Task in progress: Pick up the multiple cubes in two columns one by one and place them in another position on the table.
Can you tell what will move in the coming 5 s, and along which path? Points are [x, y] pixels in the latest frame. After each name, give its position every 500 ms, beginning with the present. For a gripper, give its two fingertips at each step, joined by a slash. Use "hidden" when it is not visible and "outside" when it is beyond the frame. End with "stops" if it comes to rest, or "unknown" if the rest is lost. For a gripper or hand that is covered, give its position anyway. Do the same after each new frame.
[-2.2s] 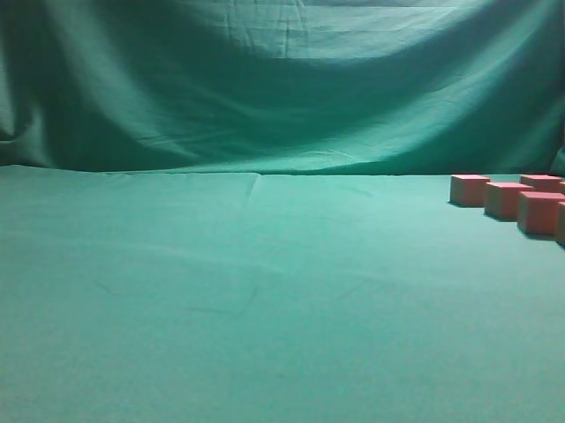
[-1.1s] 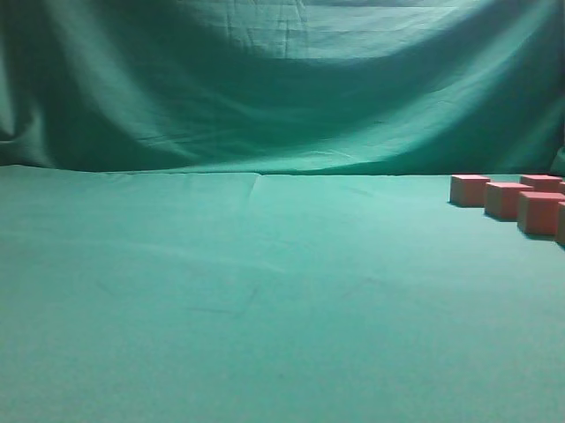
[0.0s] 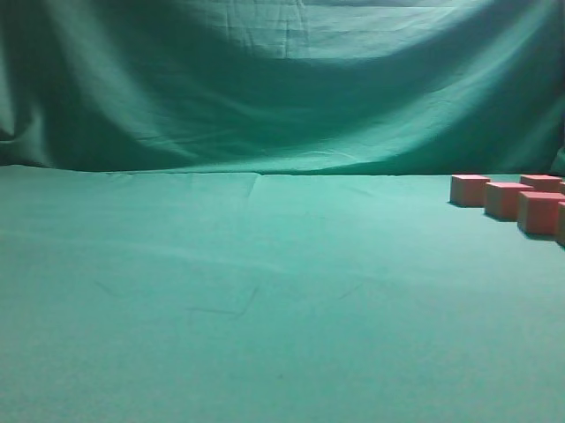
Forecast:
pink cube: hidden hidden hidden hidden hidden hidden [403, 59] [354, 145] [346, 197] [345, 204] [345, 204]
black robot gripper: outside outside outside outside outside outside [373, 62]/[416, 62] [332, 151]/[361, 149] [326, 202]/[355, 199] [317, 200]/[352, 195] [291, 165]/[345, 159]

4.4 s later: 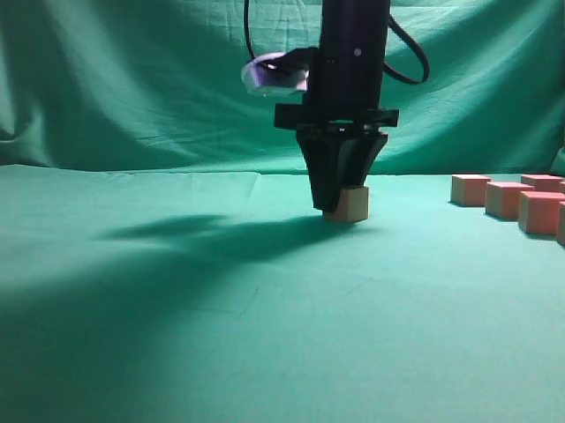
pink cube: hidden hidden hidden hidden hidden hidden hidden hidden hidden [363, 52] [289, 127]
black robot gripper: [325, 210]/[354, 205] [298, 175]/[347, 169] [278, 148]/[342, 142] outside outside outside outside outside outside [345, 61]/[369, 57] [278, 141]/[294, 134]

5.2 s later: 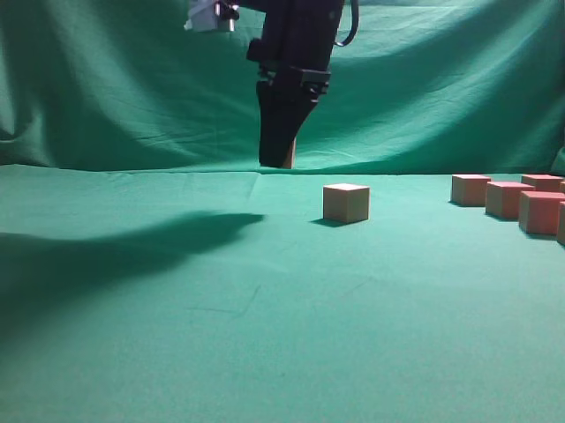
pink cube: [279, 152] [286, 168] [293, 184] [289, 193] [290, 199] stops
black robot gripper: [271, 166]/[284, 159] [278, 183]/[291, 175] [285, 200]/[298, 191] [280, 208]/[295, 199] [281, 214]/[296, 205] [278, 205]/[296, 194] [272, 184]/[298, 169] [267, 167]/[299, 149] outside outside [547, 113]/[563, 108]

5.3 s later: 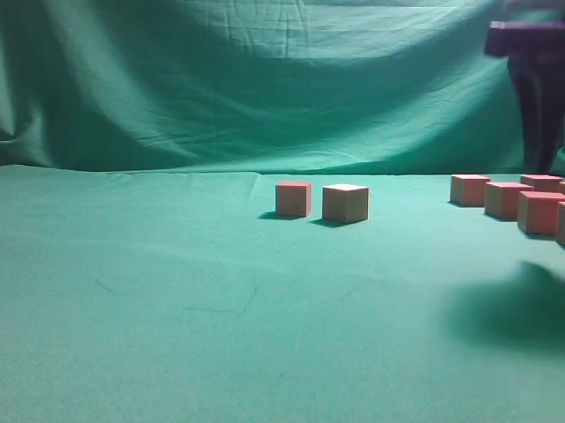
pink cube: [563, 224] [563, 223] [563, 221] [383, 23] [274, 84] [237, 161] [237, 187] [239, 199] stops
black robot gripper: [539, 174]/[563, 169] [546, 198]/[563, 194] [554, 222]/[563, 219] [355, 26]/[406, 21] [249, 89]/[296, 86] [217, 167]/[258, 164] [217, 193]/[256, 190] [217, 206]/[260, 202] [210, 202]/[260, 196] [198, 163]/[263, 154] [191, 29]/[265, 26]

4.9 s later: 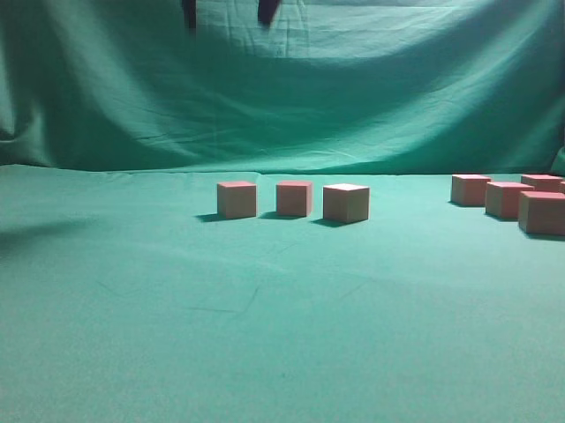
pink cube: hidden hidden hidden hidden hidden hidden [415, 63] [264, 150] [209, 187] [207, 196] [205, 205]
black robot gripper: [191, 29]/[265, 26] outside outside outside outside outside [381, 75]/[438, 80] [235, 161]/[285, 170] [182, 197]/[228, 208] [180, 205]/[225, 216] [177, 209]/[225, 220]

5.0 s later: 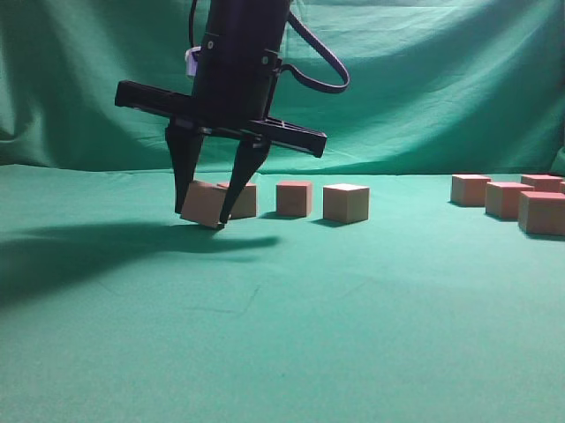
pink cube: [542, 213] [542, 213] [542, 213] [542, 213] [542, 213] [542, 213] [522, 184] [481, 124] [401, 121] [290, 162] [233, 191]
black robot gripper: [178, 212]/[222, 223] [159, 172]/[249, 187] [171, 71]/[273, 84] [352, 1]/[424, 5] [522, 71]/[563, 70] [508, 179]/[563, 178] [474, 191]/[543, 188] [444, 132]/[499, 128] [370, 130]/[417, 126] [260, 171]/[306, 169] [200, 200]/[248, 197]

